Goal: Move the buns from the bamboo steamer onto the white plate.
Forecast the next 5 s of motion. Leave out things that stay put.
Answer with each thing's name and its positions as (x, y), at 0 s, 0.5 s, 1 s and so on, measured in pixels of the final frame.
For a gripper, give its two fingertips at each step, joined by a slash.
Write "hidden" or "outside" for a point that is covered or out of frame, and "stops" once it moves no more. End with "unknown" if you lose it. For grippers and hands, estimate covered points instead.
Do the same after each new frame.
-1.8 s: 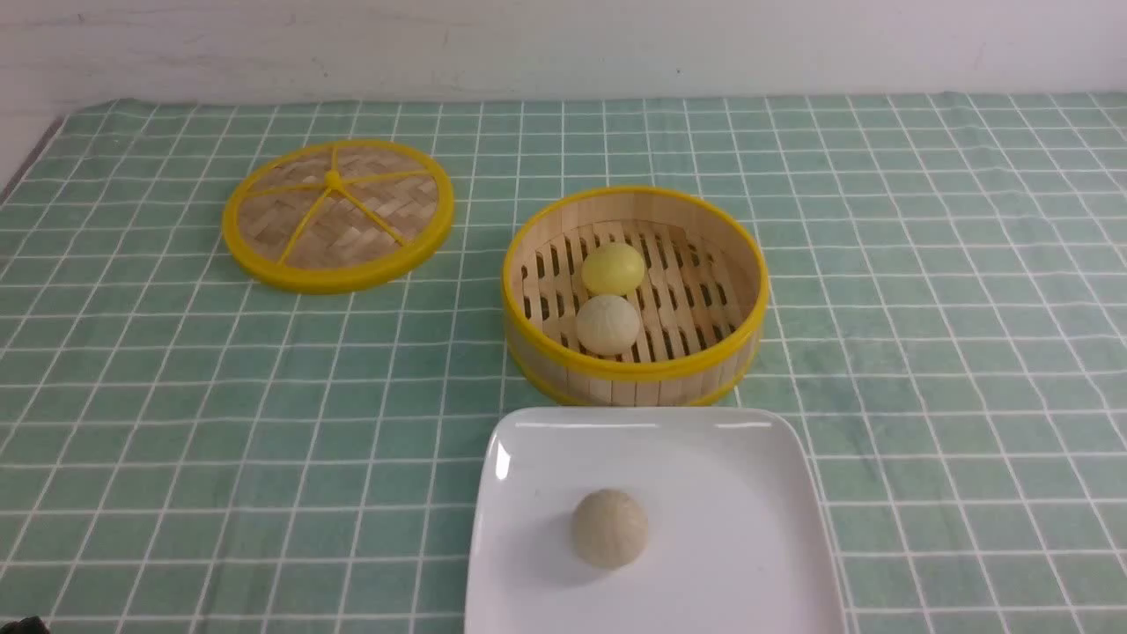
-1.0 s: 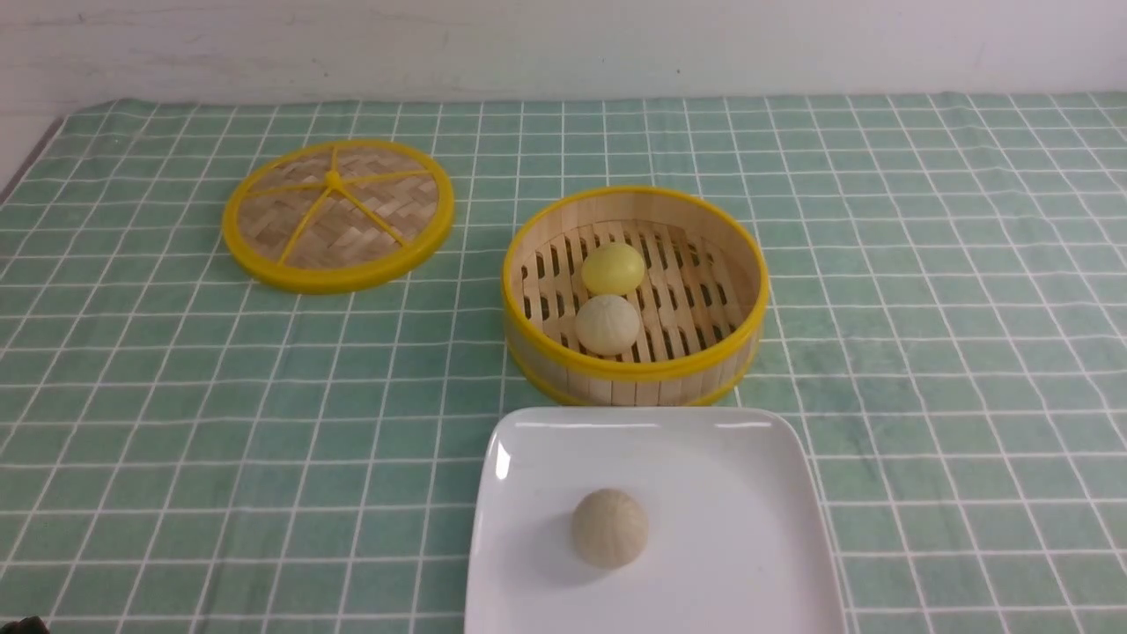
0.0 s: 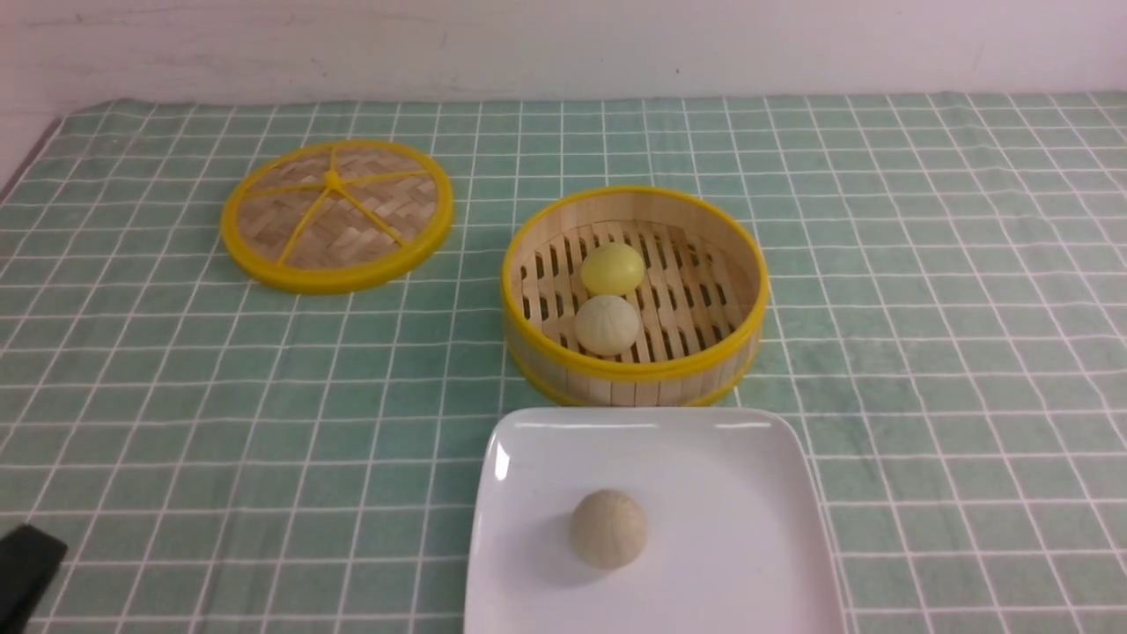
white bun: (608, 324) (608, 324) (608, 324) (608, 324) (608, 320) (615, 262) (742, 447) (735, 521) (728, 528) stops
robot's left gripper: (41, 555)/(42, 554) (165, 516)/(166, 516) (491, 355)/(524, 350) (570, 252)/(622, 267) (578, 299)/(610, 305) (615, 250)/(618, 250) (756, 411)/(760, 412) (734, 475)/(778, 493) (680, 324)/(685, 326) (591, 195)/(612, 193) (604, 279)/(615, 278)

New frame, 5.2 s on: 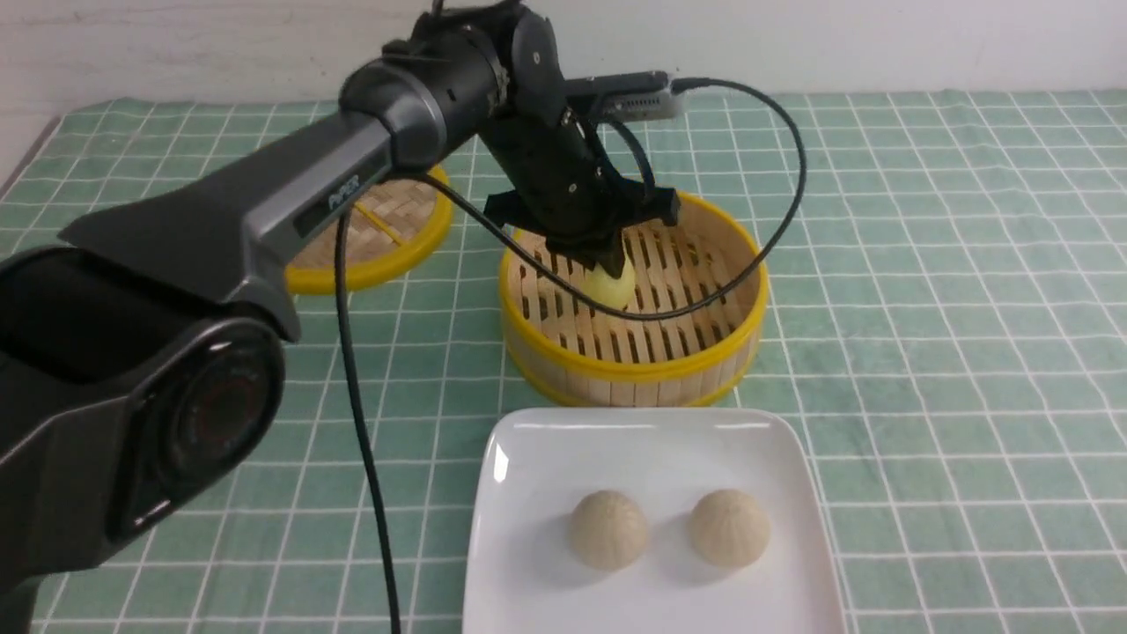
yellow bun: (608, 280) (630, 278) (653, 475) stops
robot's left gripper: (613, 262)/(616, 262) (633, 268)/(637, 268) (660, 459)/(665, 460) (640, 461)/(695, 475) (631, 271)/(678, 284) (400, 239)/(401, 239) (325, 459)/(326, 459) (299, 583)/(302, 584) (109, 553)/(114, 553) outside outside

